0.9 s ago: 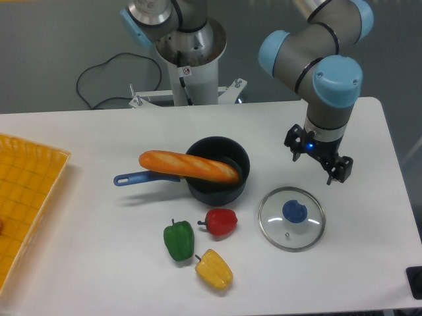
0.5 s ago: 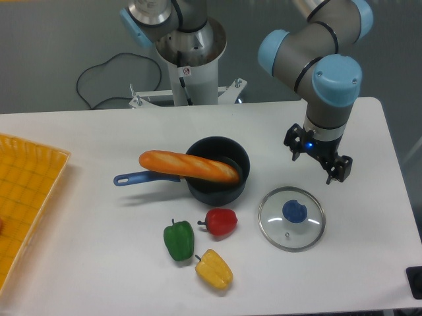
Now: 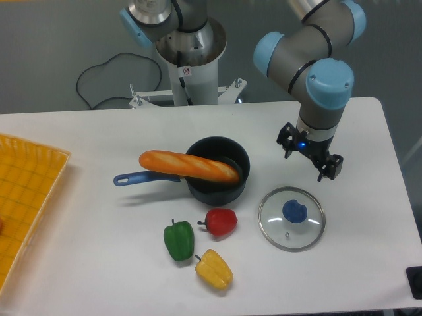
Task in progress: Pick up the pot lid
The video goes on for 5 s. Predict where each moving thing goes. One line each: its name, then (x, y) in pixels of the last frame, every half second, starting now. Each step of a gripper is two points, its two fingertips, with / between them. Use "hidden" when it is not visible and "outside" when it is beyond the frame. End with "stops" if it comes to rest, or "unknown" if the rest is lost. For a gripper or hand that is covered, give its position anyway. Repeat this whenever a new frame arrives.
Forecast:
gripper: (318, 178)/(288, 157) (322, 182)/(290, 163) (322, 199)/(286, 187) (321, 206)/(289, 188) (317, 210)/(287, 191) (318, 215)/(288, 196) (314, 219)/(285, 200) (310, 221)/(281, 201) (308, 221)/(282, 203) (302, 218)/(287, 207) (302, 216)/(289, 207)

